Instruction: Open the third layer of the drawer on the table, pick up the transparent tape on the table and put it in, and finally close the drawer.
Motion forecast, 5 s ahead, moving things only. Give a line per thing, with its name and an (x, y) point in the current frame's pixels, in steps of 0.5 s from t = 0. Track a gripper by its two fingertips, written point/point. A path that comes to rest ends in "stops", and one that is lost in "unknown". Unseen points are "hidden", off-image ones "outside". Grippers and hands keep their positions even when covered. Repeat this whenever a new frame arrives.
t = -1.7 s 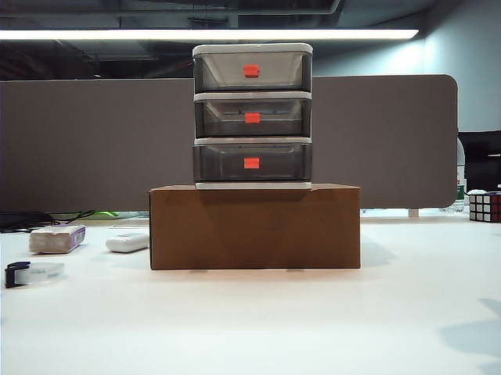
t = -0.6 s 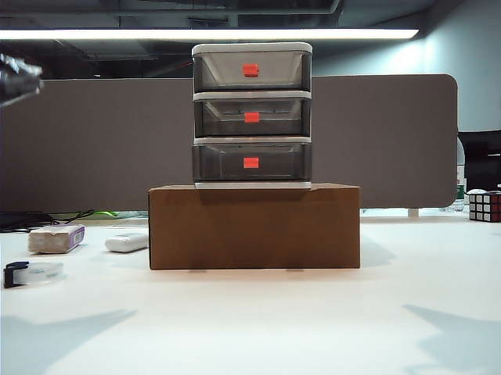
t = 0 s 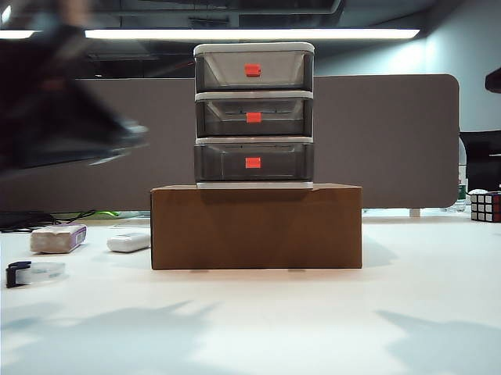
translucent drawer with red handle: (252, 162) (252, 162) (252, 162) (252, 162) (252, 162) (252, 162) (252, 162) (252, 162) (253, 162) (256, 162) (265, 162)
robot's left gripper: (112, 142)/(126, 134) (231, 166)/(257, 160) (239, 155)/(272, 149) (248, 159)/(279, 155) (245, 160)/(263, 159) (246, 165)/(262, 164) (247, 167)/(261, 166) (247, 167)/(261, 167) (253, 167)/(255, 167) (253, 166)/(255, 166) (269, 162)/(271, 162)
robot's right gripper: (499, 75)/(499, 75) (468, 95)/(468, 95) (379, 149)/(379, 149) (355, 139)/(355, 139) (354, 139)/(354, 139) (353, 135)/(353, 135) (329, 70)/(329, 70) (305, 78)/(305, 78) (301, 75)/(301, 75) (291, 88)/(291, 88) (285, 87)/(285, 87)

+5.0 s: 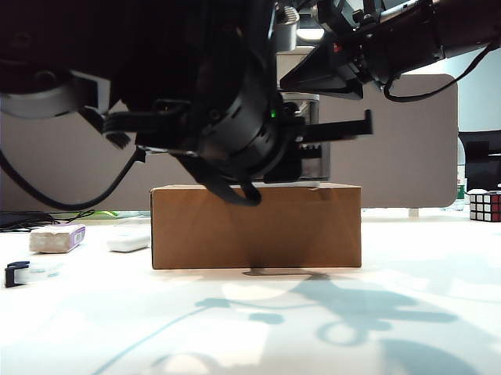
transparent tape with black dispenser: (34, 273) (34, 273) (34, 273) (34, 273) (34, 273) (34, 273) (35, 275) (34, 259) (94, 154) (191, 93) (246, 114)
robot's left gripper: (270, 161)/(272, 161) (266, 166)/(268, 166) (123, 76)/(139, 75) (32, 180)/(43, 175) (3, 236)/(37, 250) (12, 268)/(45, 291) (41, 284)/(61, 294) (42, 280)/(57, 288) (95, 146)/(108, 150) (201, 66)/(217, 65) (254, 118)/(274, 122)
robot's right gripper: (285, 87)/(285, 87) (286, 92)/(286, 92) (282, 95)/(282, 95) (278, 101)/(278, 101) (280, 111)/(280, 111) (281, 127)/(281, 127) (281, 127)/(281, 127) (282, 127)/(282, 127) (283, 109)/(283, 109) (284, 96)/(284, 96) (286, 86)/(286, 86)

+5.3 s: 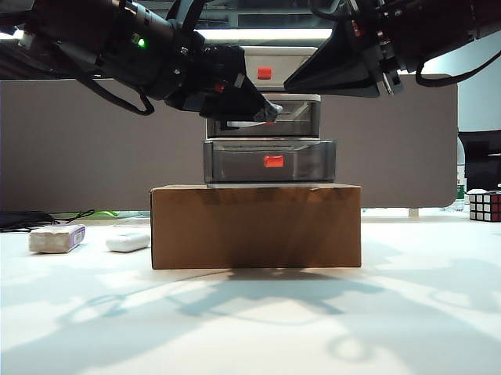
transparent tape with black dispenser: (247, 119) (246, 120) (244, 127) (241, 143) (238, 156) (245, 159) (253, 161) (252, 161) stops
robot's left gripper: (248, 108)/(269, 113) (246, 109)/(266, 114) (246, 110)/(267, 116) (241, 120)/(279, 131) (240, 117)/(278, 125) (247, 141)/(289, 135) (266, 133)/(304, 125) (274, 110)/(275, 110) (228, 139)/(229, 139) (219, 133)/(220, 133) (227, 140)/(227, 140)
robot's right gripper: (287, 89)/(287, 89) (287, 90)/(287, 90) (286, 89)/(286, 89) (286, 89)/(286, 89) (285, 88)/(285, 88) (285, 88)/(285, 88) (283, 86)/(283, 86) (283, 84)/(283, 84) (285, 79)/(285, 79) (286, 74)/(286, 74) (286, 74)/(286, 74)

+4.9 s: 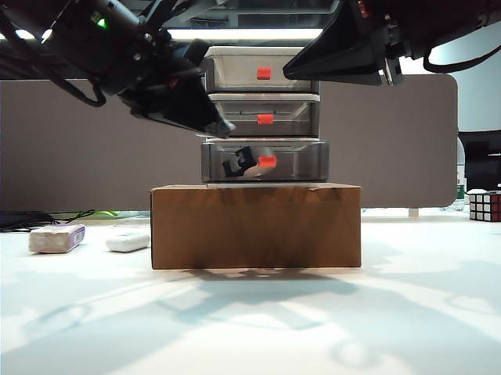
robot's left gripper: (224, 131)/(224, 132) (230, 175)/(231, 175) (239, 164)/(240, 164) (238, 150)/(239, 150) (239, 129)/(240, 129) (112, 74)/(113, 74) (60, 115)/(61, 114) (62, 125)/(63, 124) outside outside outside
robot's right gripper: (286, 74)/(286, 74) (286, 73)/(286, 73) (289, 76)/(289, 76) (289, 78)/(289, 78) (315, 64)/(315, 64) outside outside outside outside outside outside

